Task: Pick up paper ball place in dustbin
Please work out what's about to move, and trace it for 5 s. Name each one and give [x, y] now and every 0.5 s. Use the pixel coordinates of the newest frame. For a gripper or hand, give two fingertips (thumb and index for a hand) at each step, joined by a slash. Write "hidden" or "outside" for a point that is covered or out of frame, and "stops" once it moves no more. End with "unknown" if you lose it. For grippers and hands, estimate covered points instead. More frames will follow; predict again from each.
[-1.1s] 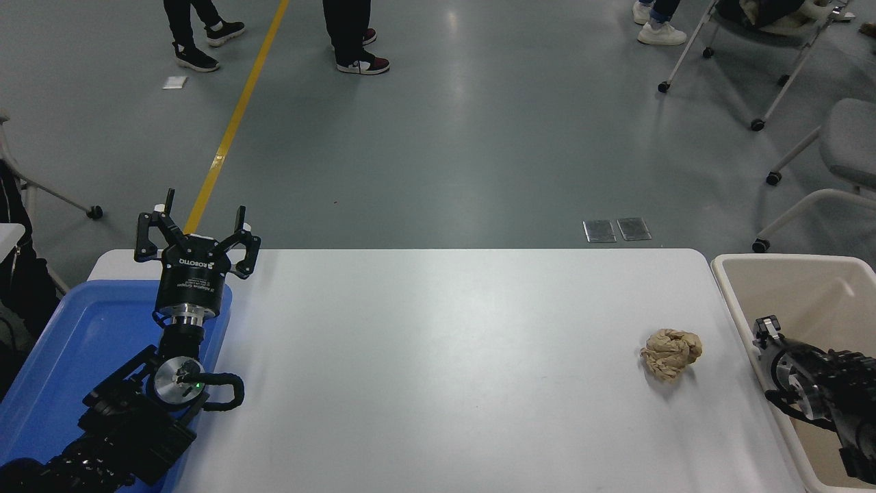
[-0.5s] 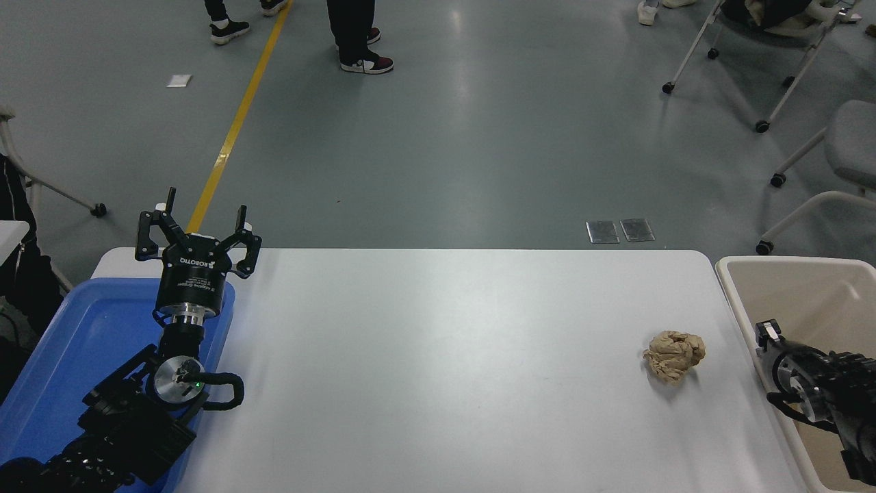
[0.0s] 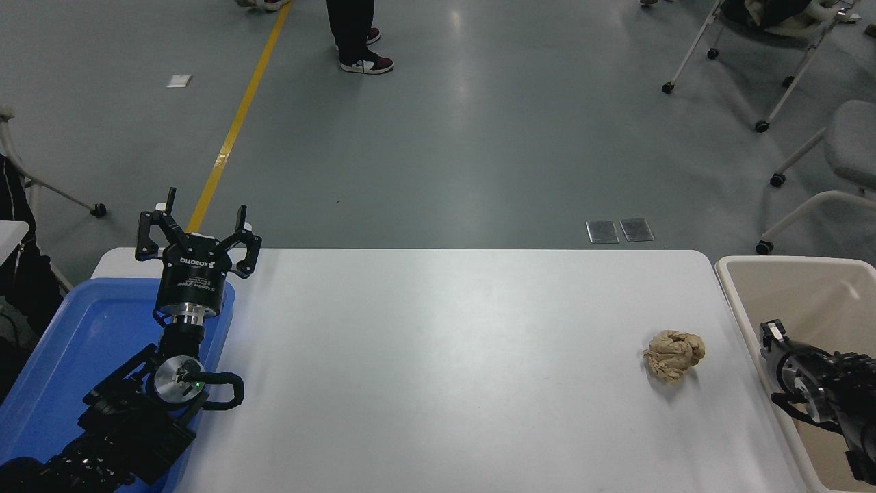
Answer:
passerby's hand: outside outside outside outside outside outside outside outside outside [248, 97]/[242, 110] [391, 69]/[387, 81]
robot's right gripper: [766, 327]/[786, 377] [808, 284]/[826, 336] [743, 261]/[786, 304] [690, 300]/[761, 323] [667, 288]/[750, 304] [674, 292]/[750, 315] [685, 334]/[745, 364] [668, 337]/[712, 376] [669, 344]/[680, 355] [677, 348]/[677, 348] [685, 333]/[685, 333]

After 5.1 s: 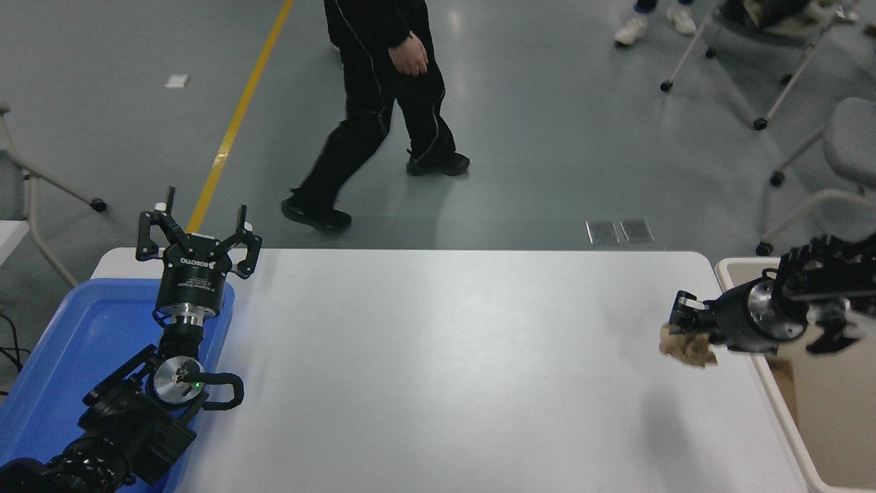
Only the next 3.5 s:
crumpled brown paper ball: [688, 344] [697, 306] [724, 291] [796, 310] [852, 348] [845, 374] hidden hidden
passerby's hand: [426, 62]/[422, 74] [514, 64]/[506, 75] [742, 98]/[735, 112] [772, 120]/[761, 134] outside outside outside outside
robot's right gripper: [685, 331]/[685, 331] [679, 304]/[679, 304] [696, 287]/[696, 287] [784, 293]/[784, 293] [853, 333]/[867, 340] [819, 351]/outside [807, 334]/[863, 372] [740, 311]/[793, 351]

